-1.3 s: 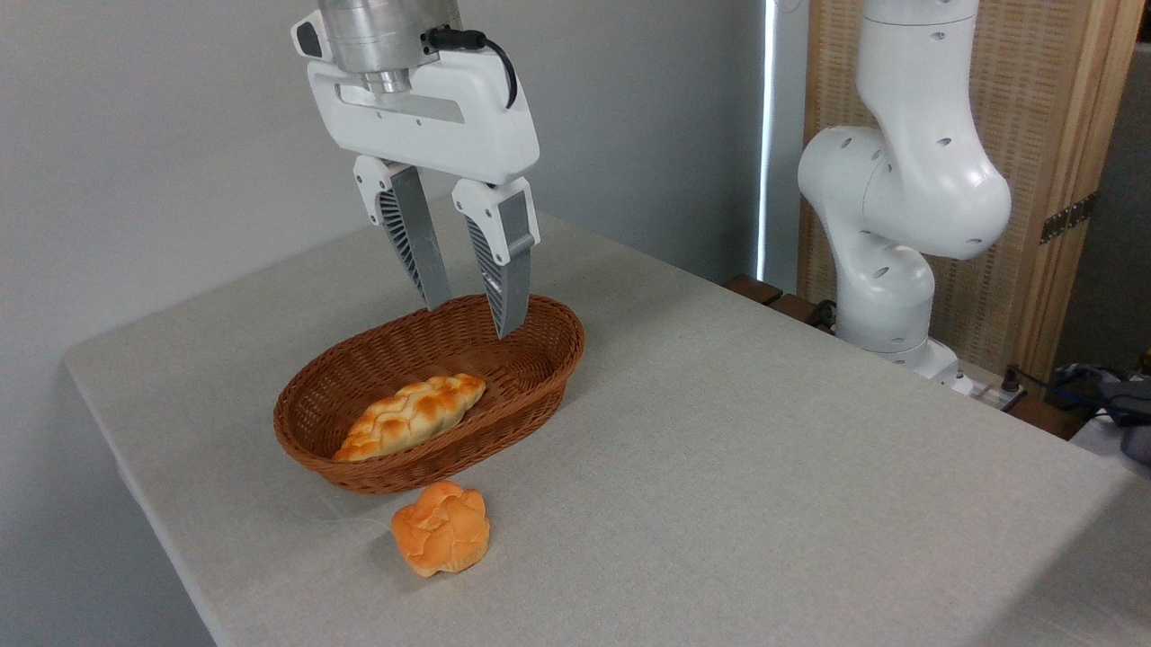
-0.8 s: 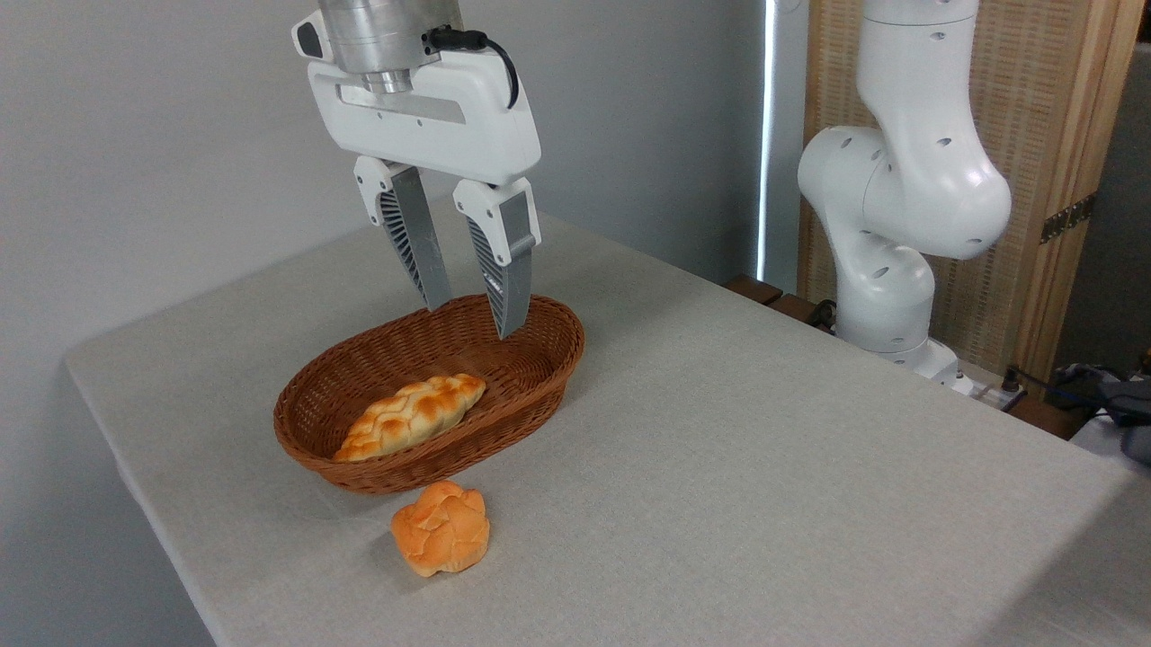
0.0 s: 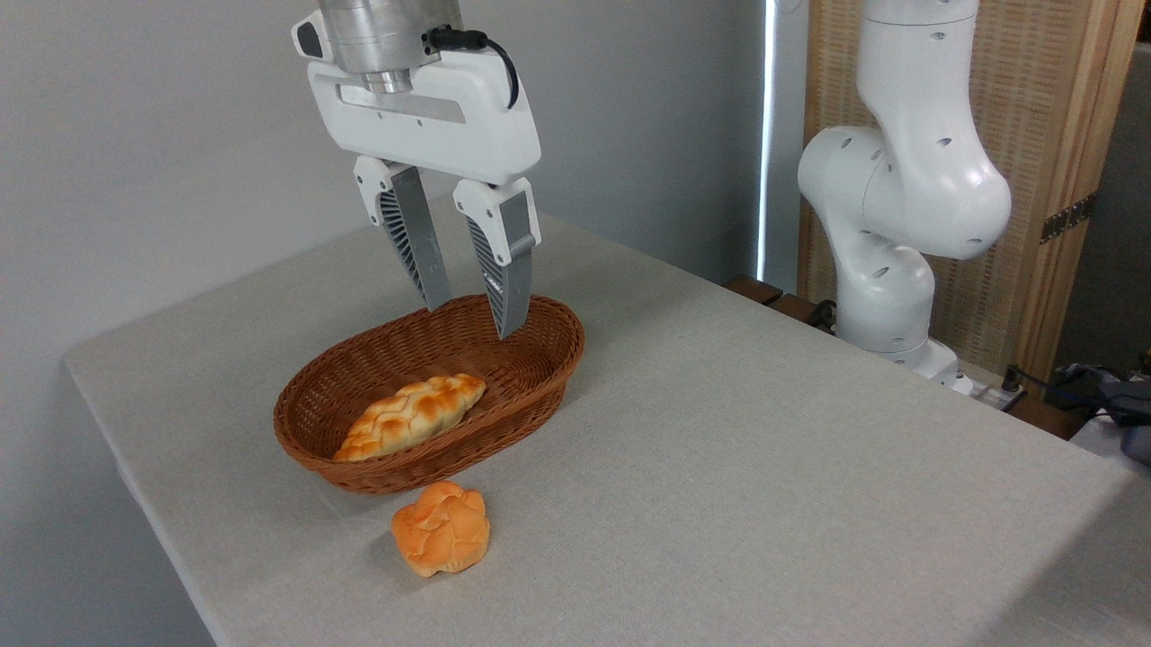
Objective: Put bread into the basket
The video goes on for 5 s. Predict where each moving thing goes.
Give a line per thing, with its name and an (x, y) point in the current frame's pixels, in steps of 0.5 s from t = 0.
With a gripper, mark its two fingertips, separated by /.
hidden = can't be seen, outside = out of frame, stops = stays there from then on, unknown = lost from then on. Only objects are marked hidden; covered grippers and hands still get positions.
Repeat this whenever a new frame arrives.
robot gripper: (432, 309)/(502, 338) (411, 333)/(494, 354) (402, 397)/(499, 403) (397, 471)/(507, 460) (390, 493)/(497, 483) (382, 515)/(487, 506) (374, 537)/(477, 528) (381, 541)/(482, 532) (396, 545)/(493, 532) (401, 546)/(498, 534) (413, 537)/(483, 534)

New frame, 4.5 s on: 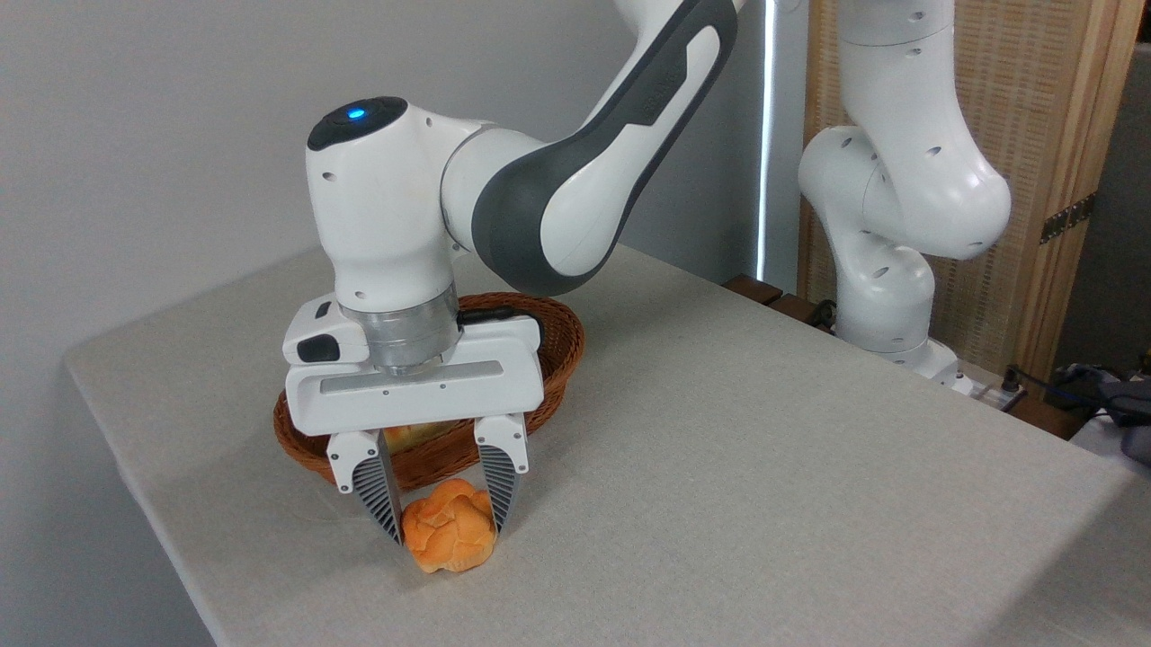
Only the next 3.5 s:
round orange bread roll: (450, 527) (451, 527) (459, 489) (422, 378) (462, 335) (492, 336) (509, 359) (513, 363)
robot gripper: (401, 546)/(498, 534) (413, 537)/(483, 534) (421, 494)/(486, 496) (385, 374)/(447, 386) (433, 328)/(480, 347) (467, 331)/(507, 350) (467, 332)/(516, 355) (433, 335)/(496, 362)

